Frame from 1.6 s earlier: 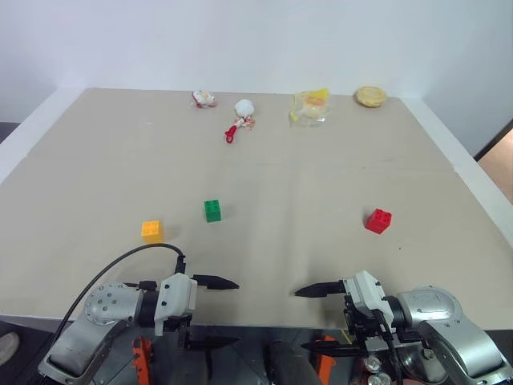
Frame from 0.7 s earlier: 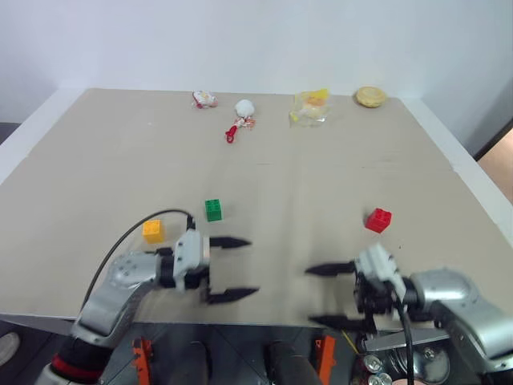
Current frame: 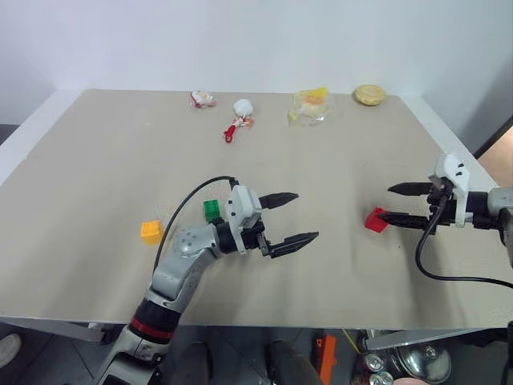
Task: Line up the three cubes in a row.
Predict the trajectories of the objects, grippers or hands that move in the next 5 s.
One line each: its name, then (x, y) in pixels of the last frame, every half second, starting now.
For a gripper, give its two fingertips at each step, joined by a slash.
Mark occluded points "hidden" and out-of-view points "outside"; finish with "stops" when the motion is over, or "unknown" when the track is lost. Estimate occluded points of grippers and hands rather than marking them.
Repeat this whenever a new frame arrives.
red cube: (378, 221) (378, 220) (372, 217) (342, 213) (311, 250) stops
green cube: (212, 210) (212, 210) (212, 210) hidden (208, 211) (208, 211) (208, 211) (208, 211) (208, 211) (209, 211) (222, 214)
yellow cube: (151, 232) (151, 232) (149, 232) (141, 235) (147, 233) stops
left gripper: (299, 196)/(319, 233) (303, 189)/(324, 227) (296, 190)/(316, 229) (258, 217)/(266, 258) (248, 227)/(250, 269) (243, 217)/(250, 256) (215, 196)/(224, 229) (199, 191)/(206, 221) (206, 199)/(210, 224) (209, 204)/(212, 222) (222, 209)/(225, 225)
right gripper: (387, 189)/(377, 216) (380, 201)/(372, 222) (369, 207)/(362, 224) (338, 203)/(333, 222) (306, 237)/(305, 261) (301, 233)/(304, 264) (293, 214)/(294, 248) (289, 203)/(287, 241) (289, 204)/(286, 243) (289, 201)/(285, 240) (297, 198)/(293, 238)

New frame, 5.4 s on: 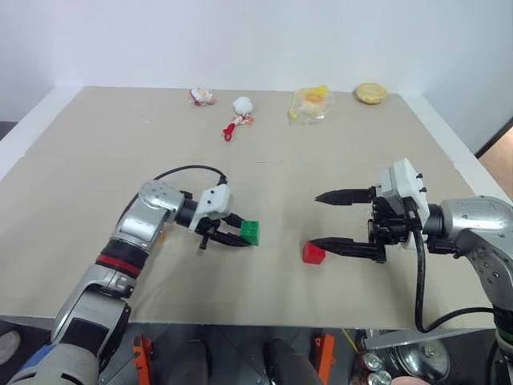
green cube: (249, 233) (256, 242) (257, 248) stops
yellow cube: (152, 232) hidden (152, 232) hidden hidden (152, 232) (152, 231) (151, 229) (164, 230) (200, 242) (208, 245)
left gripper: (249, 225)/(251, 244) (256, 234)/(256, 253) (257, 240)/(258, 259) (259, 233)/(259, 258) (261, 221)/(261, 254) (168, 168)/(200, 179) (158, 188)/(185, 195) (148, 209)/(171, 210) (160, 223)/(178, 225) (212, 236)/(216, 251) (222, 240)/(220, 257)
right gripper: (314, 199)/(309, 241) (316, 203)/(310, 245) (316, 202)/(310, 244) (317, 202)/(310, 244) (317, 202)/(311, 244) (290, 181)/(284, 223) (278, 182)/(274, 223) (266, 183)/(265, 222) (266, 184)/(268, 225) (283, 192)/(285, 236) (292, 197)/(290, 242)

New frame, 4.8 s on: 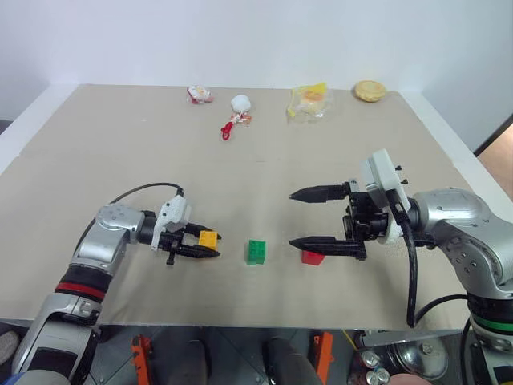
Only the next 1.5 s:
left gripper: (221, 237)/(220, 254) (222, 245)/(220, 261) (222, 188)/(232, 205) (204, 147)/(229, 156)
right gripper: (289, 197)/(289, 242) (295, 197)/(293, 242) (302, 186)/(294, 226) (314, 168)/(293, 198)

